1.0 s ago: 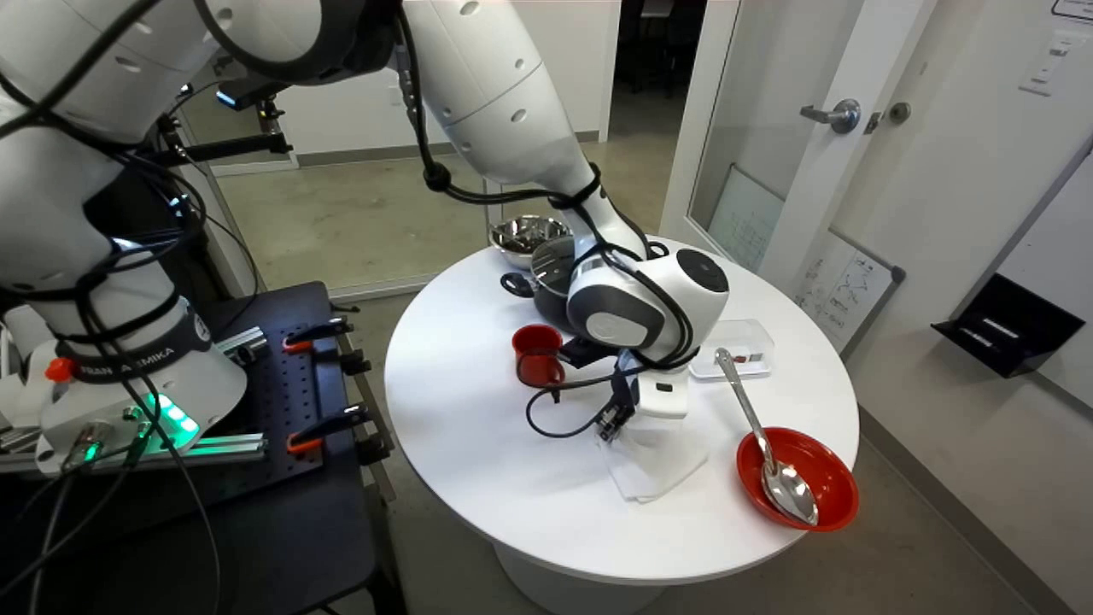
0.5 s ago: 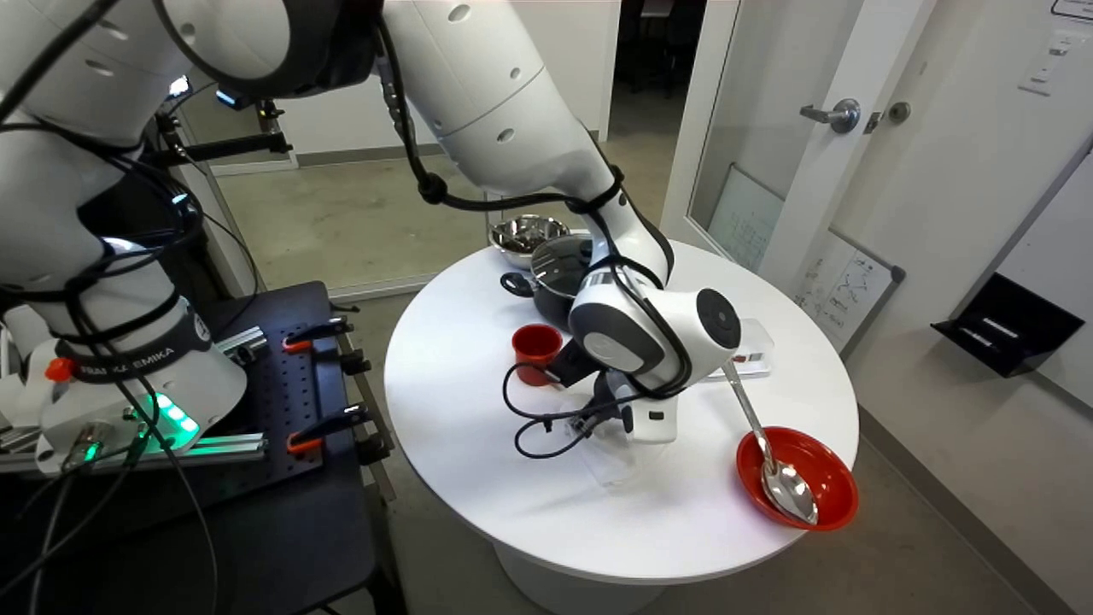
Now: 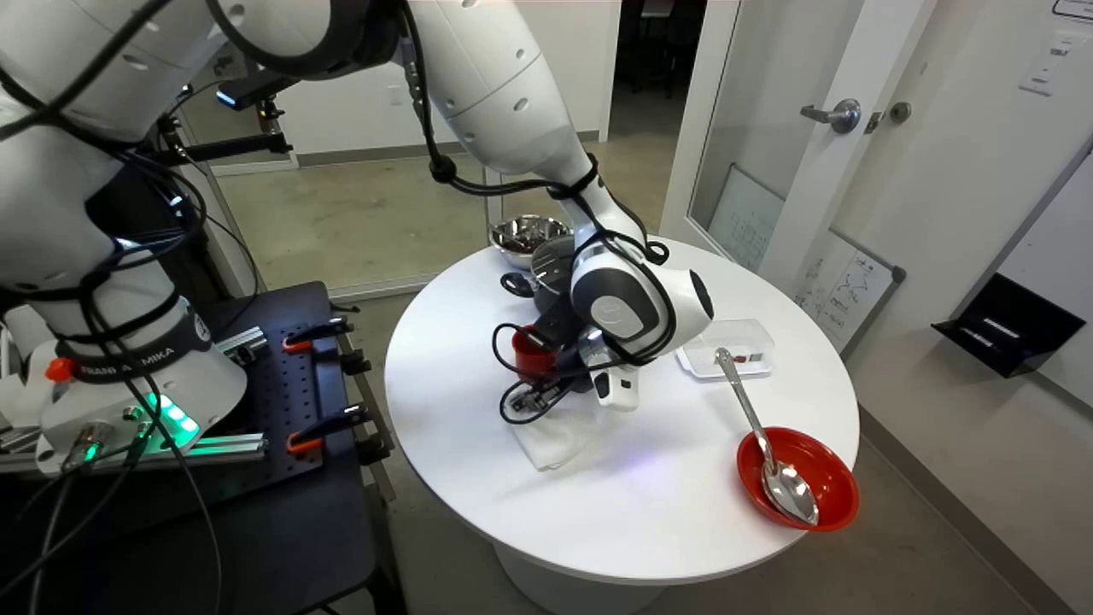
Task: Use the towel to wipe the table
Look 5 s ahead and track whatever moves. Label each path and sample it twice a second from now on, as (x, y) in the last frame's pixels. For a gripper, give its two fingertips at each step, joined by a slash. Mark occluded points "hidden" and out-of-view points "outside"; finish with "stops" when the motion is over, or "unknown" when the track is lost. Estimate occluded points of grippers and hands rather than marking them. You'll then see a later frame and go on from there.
white towel: (558, 430) (554, 445) (569, 486) (598, 525) (622, 525) (646, 522) (653, 459) (653, 416) (655, 449) (644, 525) (607, 540)
gripper: (514, 410)/(518, 405) (510, 431)/(514, 428) (529, 463)/(534, 461) (551, 498)/(557, 498) (564, 518)/(571, 520) (599, 494)/(606, 494) (618, 432)/(623, 429) (616, 404)/(620, 400) (617, 432)/(621, 428) (596, 502)/(603, 499) (562, 509)/(569, 509)

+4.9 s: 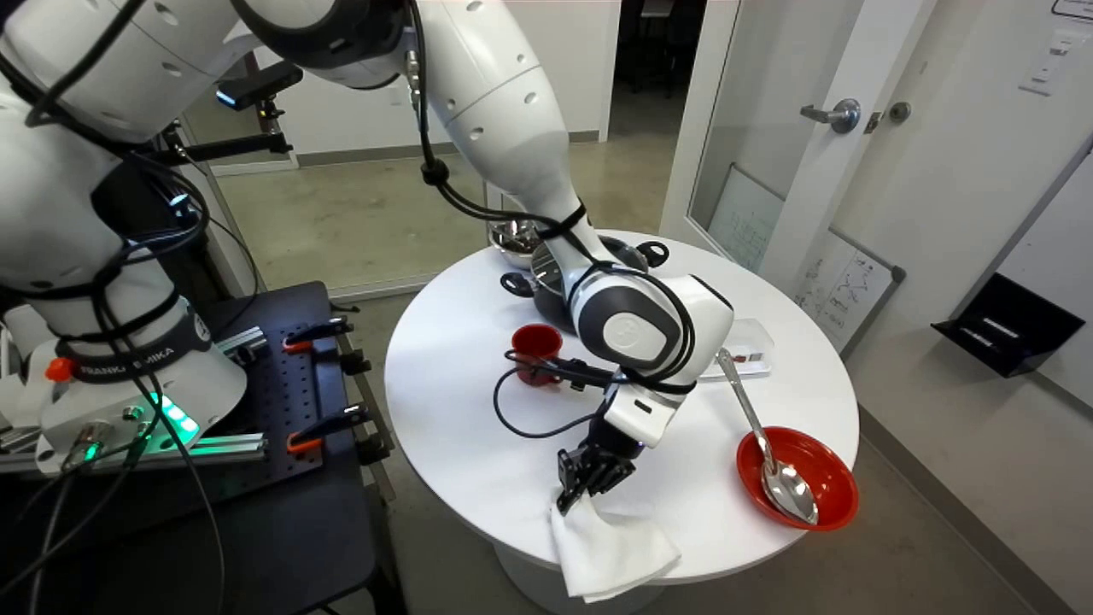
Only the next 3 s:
white towel: (608, 550) (599, 482) (622, 460) (634, 442) stops
gripper: (564, 513)/(572, 513) (555, 457)/(561, 456) (580, 440)/(585, 437) (599, 423)/(603, 419) (598, 417)/(602, 412) (593, 421)/(604, 410) (595, 423)/(625, 399)

